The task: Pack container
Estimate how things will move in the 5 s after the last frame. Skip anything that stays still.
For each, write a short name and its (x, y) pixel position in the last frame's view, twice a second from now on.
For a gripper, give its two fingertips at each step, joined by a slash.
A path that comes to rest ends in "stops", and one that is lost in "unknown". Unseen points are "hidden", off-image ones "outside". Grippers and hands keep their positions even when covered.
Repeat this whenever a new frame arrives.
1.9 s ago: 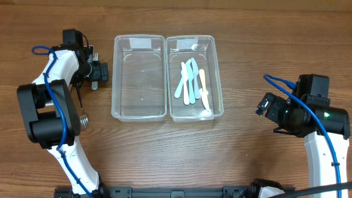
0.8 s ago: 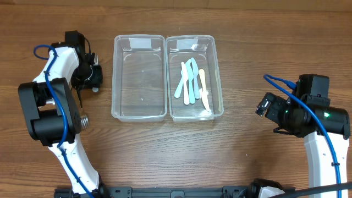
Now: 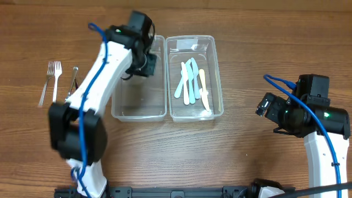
metal fork with thin dark handle: (81, 105) (81, 105) (81, 105) (81, 105) (81, 105) (82, 105) (84, 104) (105, 98) (127, 92) (149, 86) (149, 86)
robot's left gripper: (143, 70)/(147, 71) (138, 88)/(153, 90) (70, 73)/(107, 69) (64, 120)/(90, 106) (78, 124)/(101, 112) (79, 123)/(97, 114) (85, 120)/(91, 117) (85, 107)/(90, 105) (126, 81)/(132, 82) (135, 95)/(147, 97) (81, 59)/(113, 57)

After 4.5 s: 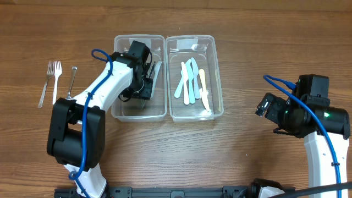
metal fork with rounded handle: (71, 90) (71, 90) (71, 90) (71, 89) (73, 87) (77, 85) (79, 83) (92, 73) (141, 79) (141, 89) (141, 89)
robot's left gripper: (135, 95)/(147, 97) (81, 59)/(113, 57) (50, 76)/(79, 69) (62, 84)/(88, 81) (68, 93)/(92, 89) (76, 93)/(83, 92) (80, 92)/(80, 92) (85, 62)/(85, 62) (142, 86)/(142, 86) (109, 58)/(139, 61) (38, 72)/(66, 63)

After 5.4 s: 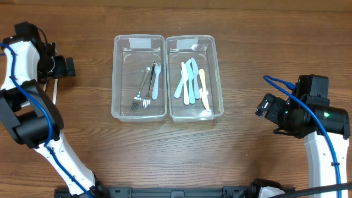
white plastic fork: (56, 83) (56, 83) (62, 81) (90, 61) (115, 49) (133, 71) (143, 85) stops
silver fork with flat handle: (46, 84) (46, 84) (46, 84) hidden hidden hidden (46, 84) (46, 84) (47, 84) (50, 84) (74, 64)
robot's left gripper: (50, 81)/(75, 74) (54, 82)/(78, 77) (63, 81)/(68, 80) (70, 81)/(71, 81) (129, 52)/(129, 52) (137, 82)/(148, 84) (19, 53)/(56, 47) (28, 72)/(55, 69) (41, 84)/(64, 82) (52, 85)/(54, 85) (63, 76)/(63, 76)

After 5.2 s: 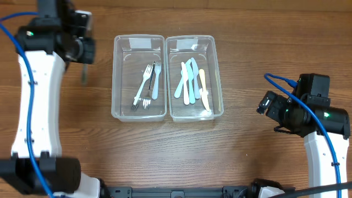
silver fork with flat handle: (86, 54) (145, 87) (145, 92) stops
robot's left gripper: (84, 53)/(84, 53) (143, 81)/(143, 82) (127, 68)/(154, 74) (90, 23)/(125, 28) (65, 74)/(104, 76) (64, 121)/(99, 119) (64, 127)/(99, 125) (64, 127)/(99, 125) (64, 127)/(99, 125) (64, 127)/(99, 125) (74, 110)/(107, 109)
robot's right gripper: (261, 105)/(287, 119) (260, 105)/(285, 119) (262, 93)/(288, 107) (251, 55)/(280, 61) (257, 109)/(288, 113) (253, 125)/(282, 131) (255, 128)/(284, 134) (254, 103)/(282, 105) (246, 108)/(274, 109) stops

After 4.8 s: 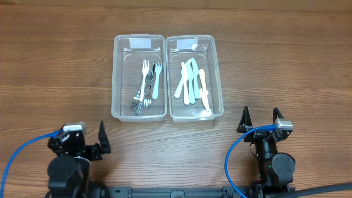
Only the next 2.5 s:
robot's left gripper: (68, 125)/(102, 122) (81, 108)/(112, 109) stops

